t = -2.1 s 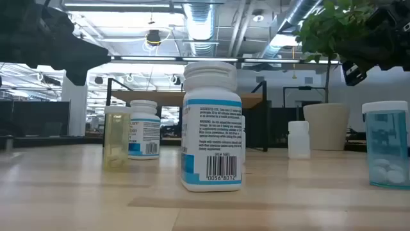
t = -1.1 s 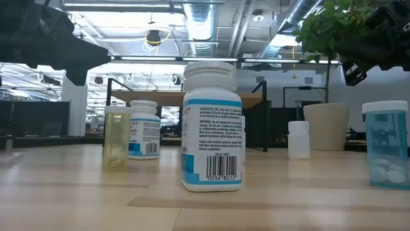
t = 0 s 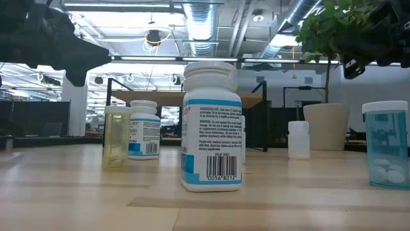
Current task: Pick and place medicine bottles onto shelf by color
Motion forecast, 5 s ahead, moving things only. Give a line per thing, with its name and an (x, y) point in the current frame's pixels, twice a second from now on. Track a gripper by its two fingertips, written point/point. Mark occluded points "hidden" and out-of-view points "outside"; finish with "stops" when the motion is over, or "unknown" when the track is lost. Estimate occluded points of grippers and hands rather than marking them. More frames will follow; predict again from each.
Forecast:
robot's left gripper: (110, 60)/(108, 55) (110, 60)/(108, 54) (110, 36)/(105, 27) (110, 35)/(100, 19) (112, 40)/(107, 27) (112, 41)/(108, 30) (113, 42)/(108, 31) stops
robot's right gripper: (334, 42)/(333, 43) (325, 30)/(325, 30) (326, 19)/(320, 29) outside/(325, 10) (304, 10)/(296, 22) (304, 83)/(296, 91) (304, 118)/(295, 123) (301, 120)/(291, 126) (299, 120)/(290, 125) (297, 142)/(288, 144) (299, 136)/(290, 139)

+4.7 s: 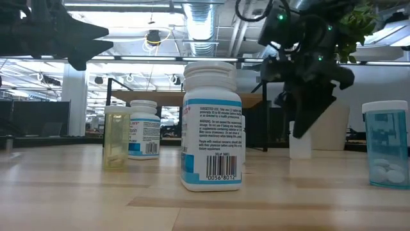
small white bottle: (300, 140) (300, 140) (296, 138) (264, 105) (219, 61) (197, 57) hidden hidden hidden hidden hidden
robot's right gripper: (295, 136)/(286, 139) (300, 137)/(291, 139) (302, 135)/(294, 137) (285, 125)/(280, 127) (213, 51)/(215, 51) (195, 59)/(198, 60) (203, 83)/(205, 84) (203, 82)/(204, 84) (202, 82)/(205, 84) (204, 68)/(207, 71) (235, 39)/(233, 51)

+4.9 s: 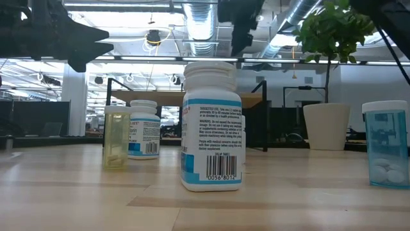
robot's right gripper: (233, 46)/(234, 55) (287, 28)/(277, 46) (376, 34)/(366, 56) outside outside outside outside outside outside outside outside

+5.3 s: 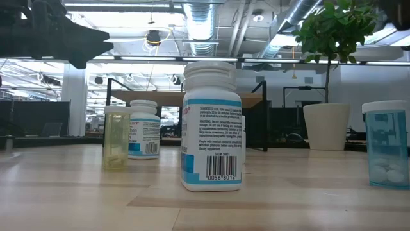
pink pill bottle: hidden hidden hidden hidden (281, 26) (244, 66) (244, 81) (242, 84) stops
robot's left gripper: (113, 46)/(109, 38) (113, 46)/(109, 38) (113, 46)/(109, 38) (113, 46)/(109, 38) (113, 45)/(109, 38) (112, 37)/(109, 34) (111, 30)/(108, 27) stops
robot's right gripper: outside outside outside outside (273, 24)/(271, 34) (245, 67)/(246, 70) (243, 75)/(244, 76) (236, 75)/(237, 77) (240, 85)/(242, 87) stops

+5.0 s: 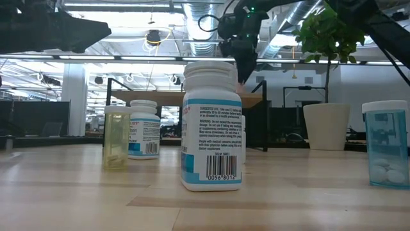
robot's left gripper: (111, 32)/(108, 28) (111, 32)/(108, 28) (111, 33)/(109, 29) (113, 44)/(109, 36) (108, 39)/(96, 21) (105, 49)/(92, 30) (105, 55)/(92, 37) stops
robot's right gripper: (241, 82)/(242, 85) (245, 72)/(247, 75) (238, 49)/(240, 56) outside/(246, 2) outside outside outside/(384, 5) (389, 24)/(366, 48) (403, 17)/(370, 53) outside/(377, 96) (402, 133)/(371, 128)

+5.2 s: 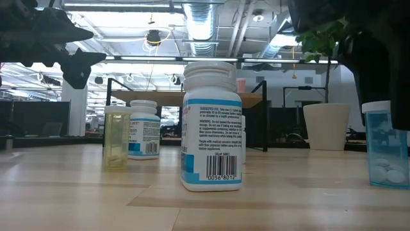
translucent blue pill bottle: (387, 144) (380, 144) (373, 142) (295, 54) (240, 60) (241, 66) (242, 73) (243, 78) (242, 80) stops
robot's left gripper: (104, 56)/(92, 38) (104, 56)/(92, 38) (104, 56)/(92, 38) (104, 56)/(92, 38) (105, 56)/(92, 38) (108, 61)/(98, 44) (109, 63)/(101, 46) stops
robot's right gripper: (403, 130)/(372, 126) (372, 130)/(356, 127) (372, 127)/(362, 125) (293, 46)/(288, 50) (240, 54)/(240, 55) (243, 71)/(245, 72) (240, 71)/(243, 72) (242, 79)/(245, 80) (240, 79)/(243, 80) (239, 79)/(244, 80) (241, 62)/(246, 64)

